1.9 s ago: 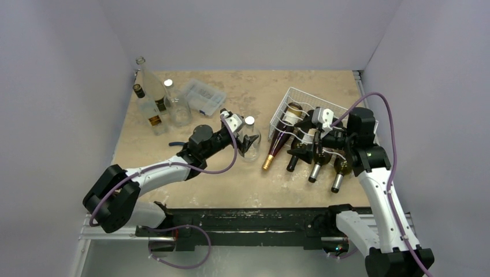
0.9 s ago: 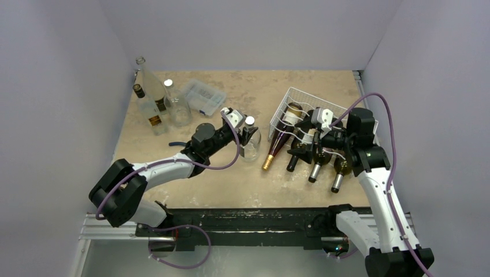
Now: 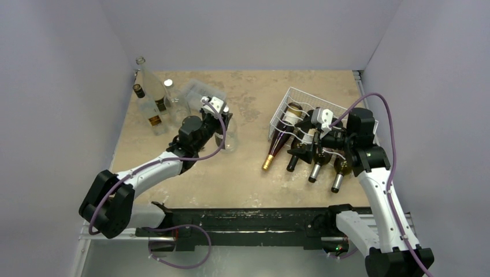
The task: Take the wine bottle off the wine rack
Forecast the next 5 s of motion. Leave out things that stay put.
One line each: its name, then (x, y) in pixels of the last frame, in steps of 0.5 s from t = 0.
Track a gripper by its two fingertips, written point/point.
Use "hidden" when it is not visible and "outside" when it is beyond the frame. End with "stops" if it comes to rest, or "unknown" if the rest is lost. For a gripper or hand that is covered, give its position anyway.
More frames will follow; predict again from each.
clear glass bottle with white cap: (227, 133) (211, 125) (202, 121) (198, 117) stops
robot's left gripper: (226, 110)/(232, 113) (207, 101)/(214, 103) (200, 95)/(207, 97) (195, 92)/(201, 93) (182, 78)/(205, 84) (168, 92)/(193, 97) (199, 143)/(214, 144) (224, 163)/(241, 166) (251, 156)/(268, 162) (263, 158)/(279, 164) (268, 159)/(279, 163)
robot's right gripper: (288, 150)/(295, 126) (288, 150)/(295, 126) (288, 150)/(295, 126) (288, 150)/(295, 126) (288, 150)/(295, 126) (289, 151)/(295, 127) (291, 160)/(296, 136) (293, 154)/(300, 131) (294, 152)/(304, 129) stops

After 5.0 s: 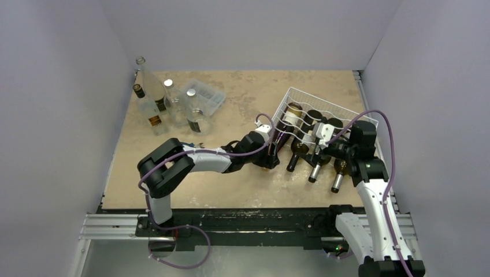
red wine bottle with gold foil: (283, 132) (283, 132) (283, 132) (282, 135) (276, 145) (271, 152) (266, 157) (263, 160) (260, 163) (257, 165) (257, 167)
robot's left gripper: (268, 158)/(279, 162) (269, 157)/(277, 160) (270, 158)/(275, 160) (267, 158)/(272, 161) (260, 167)/(264, 170) (251, 176)/(256, 179) (246, 183)/(250, 186) (243, 188)/(248, 191) (240, 190)/(245, 193) (234, 193)/(239, 197) (226, 194)/(230, 197)
robot's right gripper: (295, 152)/(305, 128) (295, 152)/(305, 128) (295, 152)/(305, 129) (296, 152)/(305, 129) (295, 153)/(305, 130) (295, 154)/(304, 131) (296, 154)/(306, 131) (296, 154)/(306, 131) (296, 154)/(306, 132) (296, 155)/(305, 132) (287, 167)/(289, 142)

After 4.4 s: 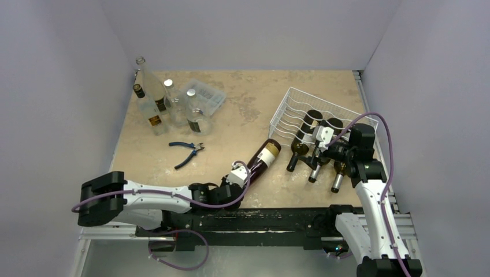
robot's left gripper: (235, 193)/(239, 196) (226, 194)/(230, 197) (229, 190)/(234, 194) (234, 187)/(239, 191) (235, 187)/(240, 191) (236, 187)/(241, 191) (235, 179)/(250, 187) (223, 174)/(239, 179) (213, 169)/(230, 171) (227, 162)/(243, 165) (229, 156)/(234, 156)
robot's right gripper: (296, 155)/(305, 132) (287, 166)/(290, 142) (266, 176)/(259, 153) (256, 184)/(246, 161) (253, 188)/(243, 168) (249, 183)/(243, 169) (251, 185)/(245, 171) (251, 184)/(246, 170) (249, 177)/(246, 162) (249, 172)/(248, 157) (249, 170)/(249, 155)

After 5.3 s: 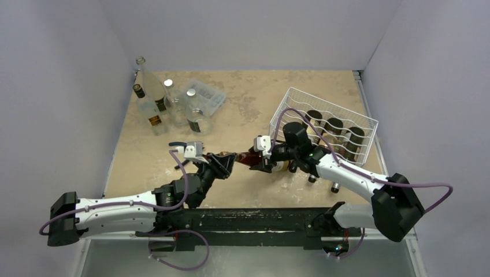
red wine bottle with gold foil: (256, 161) (250, 158) (237, 156) (209, 154) (194, 153) (186, 154) (177, 154) (171, 153) (164, 150) (158, 147) (157, 147)
robot's left gripper: (231, 153)/(235, 153) (231, 153)/(236, 154) (217, 146)/(223, 148) (198, 137)/(204, 139) (190, 137)/(196, 139) (183, 136)/(189, 139) (173, 133)/(179, 135) (164, 130)/(171, 131) (152, 126)/(159, 126) (143, 119)/(150, 118) (142, 120)/(148, 119)
robot's right gripper: (249, 168)/(248, 152) (249, 170)/(246, 145) (260, 166)/(257, 140) (263, 165)/(260, 139) stops

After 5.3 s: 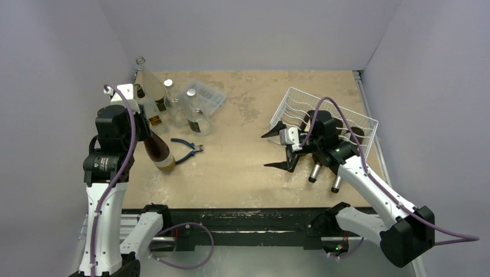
red wine bottle with gold foil: (156, 147) (153, 148) (146, 141) (146, 132) (146, 128) stops
robot's left gripper: (140, 122)/(147, 121) (138, 121)/(145, 120) (131, 113)/(138, 112) (126, 103)/(132, 101) (128, 103)/(134, 101) (104, 90)/(132, 81) (149, 112)/(170, 110) (196, 147)/(209, 151) (234, 156)/(248, 164) (258, 153)/(274, 159) (276, 154)/(291, 157)
robot's right gripper: (264, 164)/(262, 138) (264, 164)/(262, 138) (264, 164)/(262, 138) (264, 164)/(262, 138) (264, 164)/(262, 138) (266, 163)/(264, 137) (281, 160)/(281, 134) (296, 146)/(304, 122) (301, 152)/(313, 130) (307, 146)/(323, 128) (310, 141)/(329, 125)

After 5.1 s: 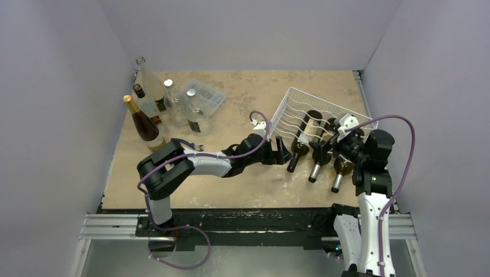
dark wine bottle with cream label: (304, 138) (304, 138) (304, 138) (304, 138) (304, 139) (301, 145) (297, 153) (288, 163) (279, 168) (269, 172) (260, 175)
robot's left gripper: (277, 156)/(293, 157) (287, 160)/(300, 159) (292, 162)/(303, 161) (297, 163)/(304, 162) (299, 163)/(302, 163) (294, 169)/(298, 169) (289, 177)/(292, 177) (279, 187)/(283, 188) (268, 196)/(271, 197) (258, 199)/(262, 200) (247, 201)/(251, 202)
robot's right gripper: (310, 141)/(329, 125) (310, 141)/(329, 125) (310, 141)/(329, 126) (310, 141)/(329, 126) (310, 141)/(329, 126) (310, 141)/(329, 126) (310, 141)/(329, 126) (310, 141)/(329, 126) (310, 141)/(329, 126) (310, 143)/(328, 126) (304, 153)/(318, 133)

